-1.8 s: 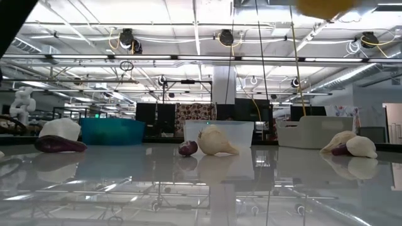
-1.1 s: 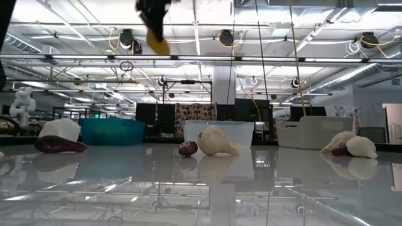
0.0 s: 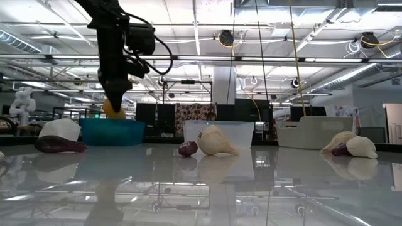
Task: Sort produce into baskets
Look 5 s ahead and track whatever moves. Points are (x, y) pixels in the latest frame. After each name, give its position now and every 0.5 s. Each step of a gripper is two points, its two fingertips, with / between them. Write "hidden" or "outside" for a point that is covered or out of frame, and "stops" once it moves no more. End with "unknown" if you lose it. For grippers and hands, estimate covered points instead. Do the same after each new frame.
tan garlic bulb: (215, 141) (215, 141) (215, 141) (215, 141) (215, 141) (215, 141) (215, 141) (215, 141) (216, 141) (217, 141) (216, 130)
robot's left gripper: (114, 106)/(117, 111) (113, 102)/(119, 110) (138, 90)/(145, 91) (159, 68)/(165, 57) (141, 85)/(151, 79) (144, 75)/(154, 66) (148, 78)/(155, 71) (133, 72)/(136, 65) (142, 12)/outside (148, 41)/(151, 30) (145, 52)/(149, 43)
robot's right gripper: outside outside (374, 31)/(375, 48) (322, 19)/(325, 34) (275, 35)/(280, 46) (303, 76)/(303, 85) (258, 69)/(257, 73) (218, 70)/(213, 76) (212, 130)/(202, 132) (201, 151)/(197, 151) (182, 123)/(183, 124)

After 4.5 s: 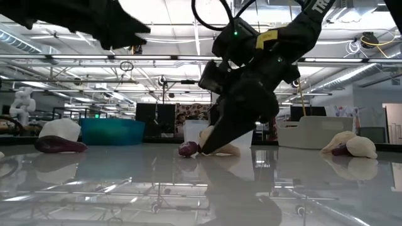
tan garlic bulb: (217, 141) (216, 130) (215, 120) (214, 109) (219, 118) hidden hidden hidden hidden hidden hidden
robot's left gripper: (148, 41)/(151, 30) (145, 52)/(149, 43) (144, 59)/(143, 47) (145, 60)/(140, 47) (145, 61)/(141, 46) (144, 59)/(139, 42) (140, 55)/(132, 34) (140, 54)/(130, 32) (144, 44)/(135, 20) stops
robot's right gripper: (201, 151)/(197, 151) (182, 123)/(183, 124) (188, 101)/(192, 101) (202, 113)/(208, 113) (210, 119)/(217, 120) (220, 111)/(230, 113) (260, 82)/(266, 85) (341, 50)/(342, 56) (380, 79)/(384, 73) (364, 129)/(374, 125) (355, 146)/(365, 144)

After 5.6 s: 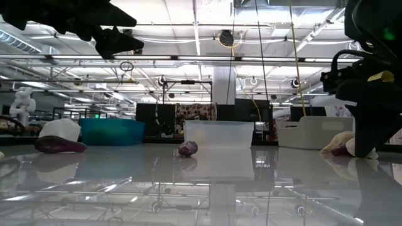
small white garlic bulb: (361, 148) (351, 134) (292, 110) (234, 86) (230, 82) (225, 93) hidden hidden hidden hidden hidden
robot's left gripper: (144, 45)/(136, 23) (144, 45)/(136, 23) (144, 45)/(137, 24) (144, 45)/(137, 24) (144, 45)/(137, 24) (144, 45)/(137, 24) (144, 45)/(137, 24) (144, 45)/(137, 24) (147, 38)/(141, 16) stops
robot's right gripper: (358, 157)/(366, 155) (351, 144)/(354, 144) (254, 85)/(257, 89) (227, 86)/(232, 88) (225, 81)/(229, 83) (220, 92)/(226, 94) (218, 98)/(228, 101) (214, 75)/(220, 87) outside/(207, 23) outside/(172, 26) outside/(50, 25)

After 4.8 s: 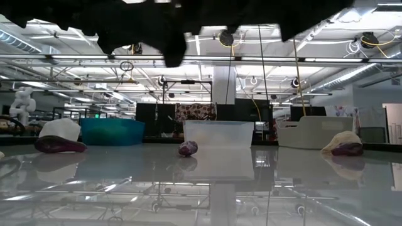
tan garlic bulb: (1, 154) (1, 154) (1, 154) hidden hidden hidden (126, 87) (180, 104) (217, 114) hidden hidden
robot's left gripper: (147, 38)/(141, 15) (147, 38)/(141, 15) (147, 38)/(141, 16) (147, 38)/(141, 16) (147, 38)/(141, 16) (146, 41)/(140, 19) (146, 41)/(140, 20) (146, 42)/(140, 20) (143, 48)/(137, 28) (143, 49)/(137, 27) (142, 52)/(137, 29)
robot's right gripper: outside/(90, 14) outside outside outside/(9, 140) outside/(2, 151) (53, 100)/(54, 101) (153, 87)/(153, 88) (200, 107)/(200, 107) (222, 107)/(223, 107) (260, 106)/(262, 104) (279, 67)/(282, 67)

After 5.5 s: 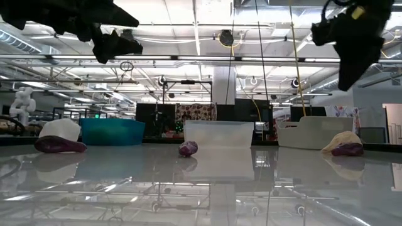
tan garlic bulb: (343, 143) (343, 143) (343, 143) (343, 143) (342, 142) (310, 116) (248, 87) (218, 103) (213, 122) (207, 140) (207, 140)
robot's left gripper: (143, 49)/(138, 24) (158, 43)/(155, 18) (170, 45)/(167, 19) (170, 45)/(167, 20) (170, 45)/(167, 20) (170, 45)/(167, 20) (168, 50)/(165, 26) (165, 60)/(162, 38) (159, 72)/(156, 53) (125, 97)/(130, 80) (99, 105)/(113, 96)
robot's right gripper: (340, 90)/(343, 92) (358, 92)/(360, 95) (347, 102)/(350, 104) (337, 134)/(346, 135) (337, 153)/(347, 151) (308, 128)/(313, 131) (238, 86)/(246, 90) (206, 107)/(215, 108) (203, 102)/(214, 103) (212, 100)/(219, 102) (224, 70)/(225, 69)

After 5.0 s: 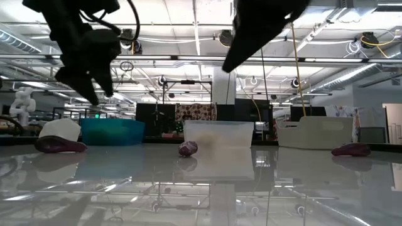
large white vegetable: (60, 132) (60, 132) (59, 132) (57, 132) (106, 111) (175, 80) (213, 95) (219, 102) (226, 128) (228, 135) (229, 135)
robot's left gripper: (99, 105)/(113, 96) (62, 124)/(79, 119) (53, 138)/(67, 134) (55, 148)/(65, 142) (119, 121)/(126, 110) (176, 89)/(185, 76) (217, 100)/(227, 91) (219, 109)/(230, 102) (218, 97)/(231, 87) (209, 78)/(219, 57) (175, 74)/(178, 49)
robot's right gripper: (224, 70)/(225, 69) (256, 58)/(248, 58) (256, 56)/(251, 58) (264, 56)/(259, 60) (282, 55)/(274, 59) (304, 64)/(296, 66) (344, 65)/(330, 65) (337, 61)/(325, 61) (328, 60)/(319, 61) outside/(382, 79) outside

